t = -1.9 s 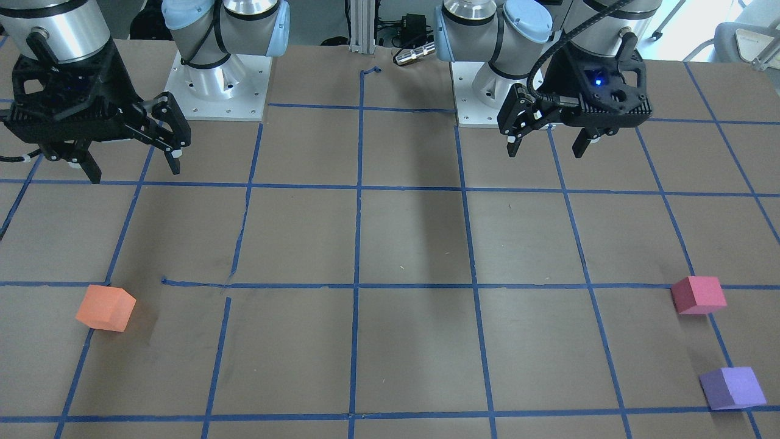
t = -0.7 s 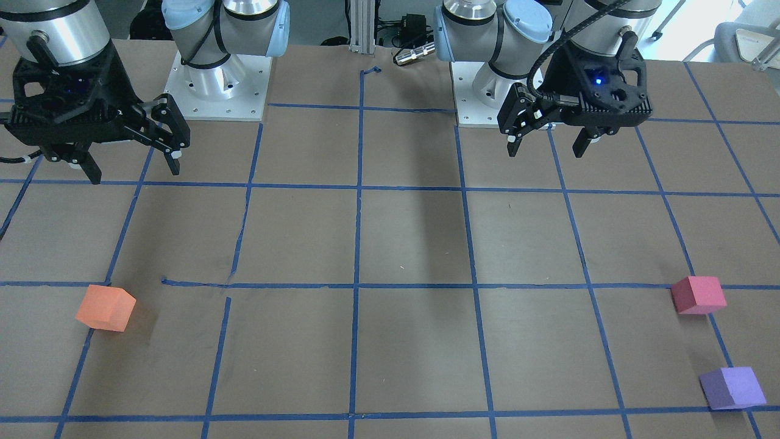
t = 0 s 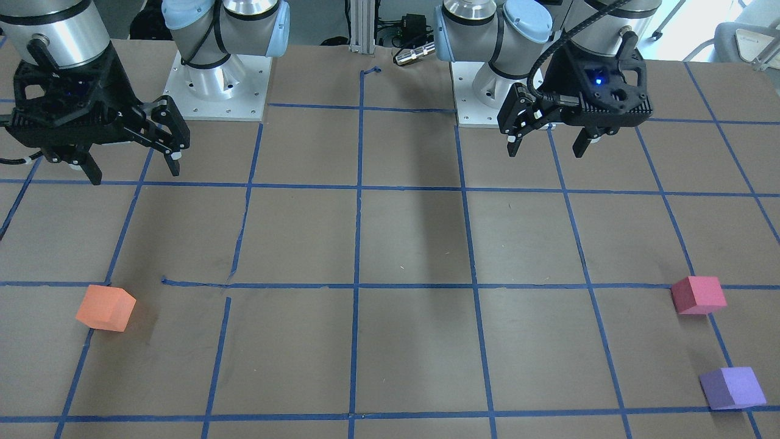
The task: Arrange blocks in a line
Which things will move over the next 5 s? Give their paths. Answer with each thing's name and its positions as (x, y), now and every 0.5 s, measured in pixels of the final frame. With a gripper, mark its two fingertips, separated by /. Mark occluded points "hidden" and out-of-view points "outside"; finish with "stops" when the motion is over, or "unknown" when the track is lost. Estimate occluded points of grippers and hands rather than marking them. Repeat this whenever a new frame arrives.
orange block: (106, 309) (106, 309) (106, 309) (106, 309) (106, 309) (106, 309) (106, 309) (106, 309) (106, 309) (105, 310) (119, 322)
robot's right gripper: (175, 173)/(103, 181) (176, 169)/(103, 174) (172, 155)/(97, 158) (155, 177)/(83, 179) (106, 232)/(41, 227) (79, 301)/(20, 292) (97, 321)/(44, 311) (117, 314)/(67, 306) (125, 311)/(77, 304) (124, 310)/(81, 305) (114, 316)/(86, 313)

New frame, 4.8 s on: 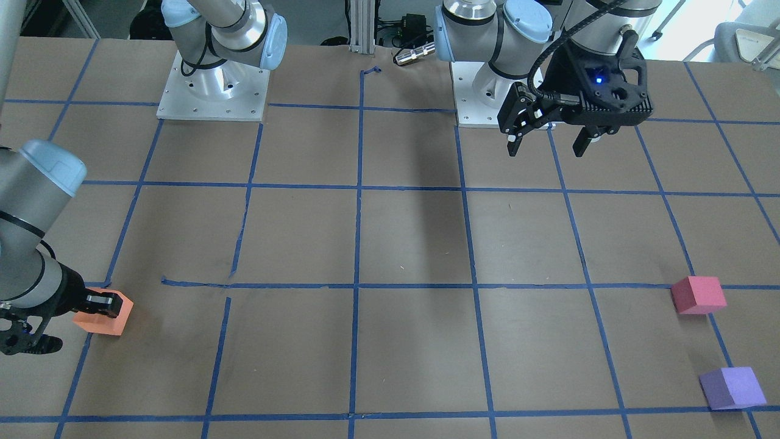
orange block: (104, 312) (152, 342) (208, 358) (280, 350) (351, 343) (366, 336) (370, 330) stops
robot's right gripper: (114, 312)/(85, 309) (143, 336)/(112, 337) (230, 352)/(198, 356) (314, 349)/(284, 352) (371, 335)/(343, 337) (391, 331)/(364, 331) (387, 328)/(361, 329) (387, 323)/(361, 324) (387, 322)/(359, 322) (394, 322)/(351, 323) (387, 324)/(337, 326)

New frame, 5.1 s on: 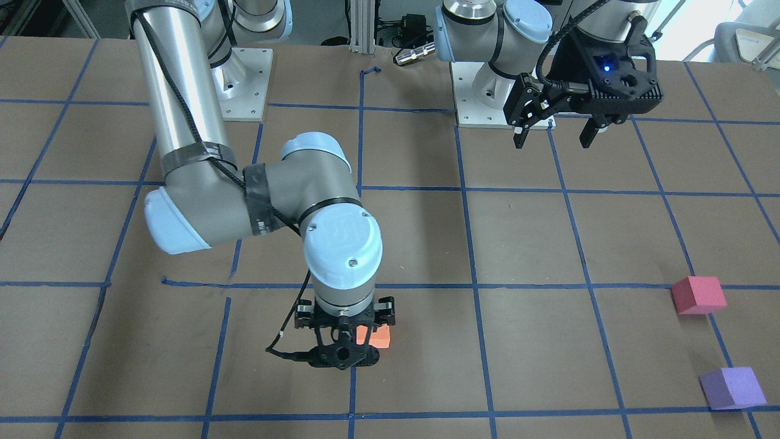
orange block: (373, 326) (373, 326) (373, 326) (373, 326) (373, 326) (373, 326) (372, 327) (380, 330) (479, 334) (579, 338) (670, 339)
robot's left gripper: (579, 146)/(519, 147) (564, 189)/(510, 196) (487, 271)/(435, 279) (412, 312)/(362, 318) (400, 327)/(352, 330) (398, 328)/(352, 333) (394, 329)/(351, 334) (385, 328)/(360, 332) (417, 337)/(392, 340) (554, 355)/(528, 360) (691, 338)/(667, 341)
robot's right gripper: (374, 324)/(322, 326) (261, 278)/(198, 281) (225, 184)/(161, 186) (222, 166)/(158, 168) (209, 165)/(144, 164) (208, 165)/(142, 164) (209, 164)/(144, 163) (210, 162)/(144, 161) (208, 157)/(141, 157) stops

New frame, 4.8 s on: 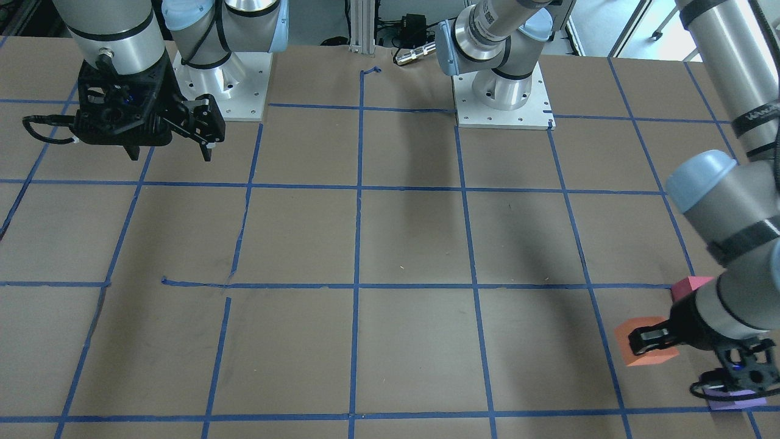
orange block: (646, 341) (722, 333) (726, 334) (722, 336) (718, 338) (717, 338) stops
robot's left gripper: (654, 344)/(630, 349) (739, 335)/(716, 337) (749, 340)/(727, 342) (737, 342)/(716, 345) (731, 342)/(710, 344) (729, 343)/(708, 345) (728, 343)/(708, 345) (727, 345)/(706, 346) (722, 344)/(702, 346) (731, 340)/(691, 342) (742, 339)/(700, 342)

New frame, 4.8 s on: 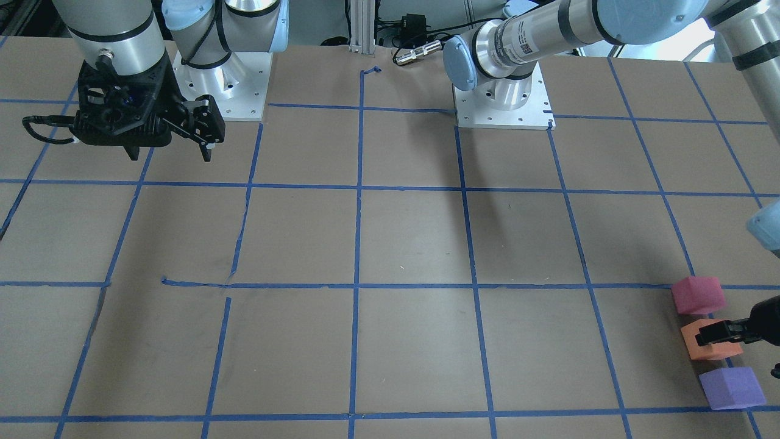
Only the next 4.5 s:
robot's left gripper: (740, 339)/(699, 341) (741, 340)/(699, 343) (739, 337)/(698, 340) (738, 336)/(697, 339) (747, 337)/(704, 339) (763, 295)/(714, 294) (750, 222)/(690, 218) (675, 197)/(615, 195) (568, 210)/(507, 209) (544, 199)/(483, 196)

